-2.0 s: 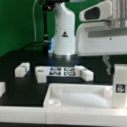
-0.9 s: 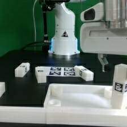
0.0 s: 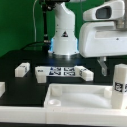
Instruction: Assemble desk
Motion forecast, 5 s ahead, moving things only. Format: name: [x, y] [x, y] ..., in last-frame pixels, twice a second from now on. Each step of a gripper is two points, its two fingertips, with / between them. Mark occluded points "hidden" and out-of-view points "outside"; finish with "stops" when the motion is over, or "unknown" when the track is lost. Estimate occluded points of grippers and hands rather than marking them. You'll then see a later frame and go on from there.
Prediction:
gripper: [109, 74]/outside [112, 76]/outside [116, 76]/[126, 73] [117, 75]/[126, 73] [116, 75]/outside [116, 74]/outside [117, 73]/outside [116, 72]/outside [111, 73]/outside [112, 74]/outside [112, 75]/outside

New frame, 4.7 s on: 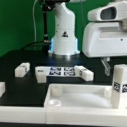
white tagged desk leg: [120, 87] [121, 87] [121, 87] [120, 87] [113, 87] [111, 86] [115, 84] stops
white desk top: [86, 99] [86, 99] [86, 99] [85, 98] [82, 96] [80, 95] [80, 96] stops
gripper: [112, 74]/outside [114, 75]/outside [118, 74]/outside [117, 74]/outside [109, 72]/[122, 74] [100, 71]/[121, 75] [102, 64]/outside [100, 58]/[126, 60] [99, 58]/[125, 59] [95, 60]/[119, 60] [97, 66]/[117, 66]

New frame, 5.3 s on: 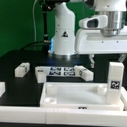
white tagged desk leg: [115, 84] [115, 84] [115, 84] [115, 84] [115, 84] [115, 84] [113, 85] [112, 86] stops
white tagged desk leg: [84, 73] [84, 73] [84, 73] [84, 73] [84, 73] [84, 73] [84, 73] [84, 73] [84, 73] [84, 73] [82, 59]
gripper: [97, 67]/[116, 66] [94, 66]/[112, 66] [91, 67]/[108, 67] [86, 68]/[102, 67] [85, 72]/[101, 70] [82, 71]/[98, 69] [81, 73]/[97, 71] [80, 75]/[95, 73] [79, 77]/[94, 75] [83, 76]/[90, 75] [81, 63]/[89, 62]

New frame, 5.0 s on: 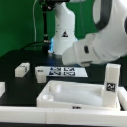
white tagged desk leg: [82, 59] [80, 59] [77, 55] [76, 57] [74, 59] [73, 55] [69, 56] [66, 59] [53, 70] [51, 71] [49, 73]
gripper: [81, 63]/[89, 62] [80, 59]/[87, 58] [73, 51]/[82, 50] [71, 49]/[81, 48] [69, 49]/[79, 49] [66, 38]/[77, 38] [64, 40]/[75, 40] [60, 41]/[72, 42] [47, 52]/[59, 52] [44, 52]/[56, 53] [43, 53]/[55, 53]

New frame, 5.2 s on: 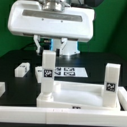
white tagged desk leg: [112, 86] [112, 86] [112, 86] [112, 86] [111, 86] [110, 86] [109, 86] [109, 86] stops
white desk top: [80, 96] [80, 96] [80, 96] [80, 96] [80, 96] [79, 96] [78, 96] [78, 96] stops
white tagged desk leg: [48, 73] [49, 73] [49, 73] [49, 72] [50, 74] [49, 76] [48, 77] stops
gripper: [43, 54]/[55, 56] [43, 54]/[56, 56] [44, 54]/[56, 55] [44, 53]/[56, 54] [44, 54]/[56, 55] [44, 58]/[56, 59] [43, 59]/[54, 60] [40, 58]/[57, 61] [35, 57]/[61, 61] [37, 51]/[62, 54] [40, 60]/[65, 61]

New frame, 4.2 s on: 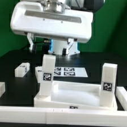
white tagged desk leg: [108, 86] [108, 86] [108, 86] [108, 86] [109, 86] [110, 86] [113, 85] [117, 83] stops
white desk top: [77, 96] [77, 96] [77, 96] [77, 96] [78, 96] [79, 96] [81, 96] [83, 95] stops
white tagged desk leg: [47, 77] [47, 77] [47, 77] [47, 77] [47, 77] [47, 77] [50, 77] [53, 78] stops
gripper: [35, 52]/[61, 56] [37, 54]/[63, 57] [41, 63]/[66, 63] [34, 62]/[60, 62] [40, 63]/[52, 63] [41, 62]/[52, 63] [44, 62]/[53, 64] [49, 63]/[56, 65] [47, 62]/[64, 65] [45, 64]/[70, 65] [43, 65]/[69, 64]

